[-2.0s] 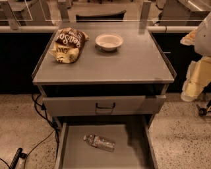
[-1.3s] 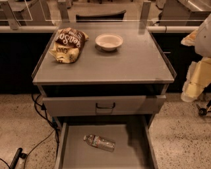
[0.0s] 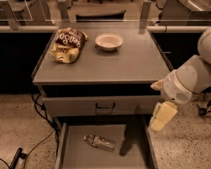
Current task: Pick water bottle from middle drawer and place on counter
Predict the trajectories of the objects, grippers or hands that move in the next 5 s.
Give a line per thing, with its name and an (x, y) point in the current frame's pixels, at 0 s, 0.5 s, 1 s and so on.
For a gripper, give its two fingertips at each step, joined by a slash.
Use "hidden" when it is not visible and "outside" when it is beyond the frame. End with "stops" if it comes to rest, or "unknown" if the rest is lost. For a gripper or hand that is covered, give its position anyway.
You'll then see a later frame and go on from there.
robot gripper with yellow fingers: (152, 131)/(151, 86) (149, 134)/(148, 91) (148, 136)/(148, 92) (142, 152)/(144, 108) (134, 168)/(140, 127) (128, 166)/(136, 129) (126, 165)/(135, 130) (119, 162)/(130, 130) (111, 158)/(125, 129) (106, 157)/(120, 129) (100, 155)/(115, 128)

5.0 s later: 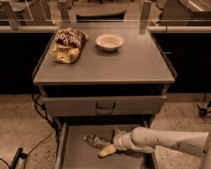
clear plastic water bottle: (100, 143) (100, 143) (100, 143) (100, 143) (100, 141) (99, 140) (99, 141) (103, 134) (110, 130) (116, 132) (123, 133)
robot gripper with yellow fingers: (100, 155)/(115, 128) (99, 156)/(113, 129) (98, 157)/(111, 129) (98, 153)/(109, 132) (99, 149)/(107, 135) (99, 148)/(106, 136) (99, 148)/(106, 136) (104, 142)/(110, 129) (112, 138)/(118, 125) (120, 141)/(124, 126) (128, 144)/(131, 127)

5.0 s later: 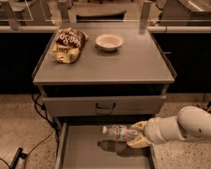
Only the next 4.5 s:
clear plastic water bottle: (123, 133) (126, 123) (129, 110) (130, 97) (132, 83) (129, 69) (125, 55) (123, 59) (122, 61) (122, 61)
robot gripper with yellow fingers: (128, 144)/(131, 127) (132, 133)/(136, 116) (135, 120)/(139, 102) (138, 106)/(141, 88) (141, 92)/(143, 73) (137, 79)/(139, 60) (133, 65)/(136, 47) (129, 67)/(133, 51) (128, 70)/(132, 53) (128, 69)/(132, 53)

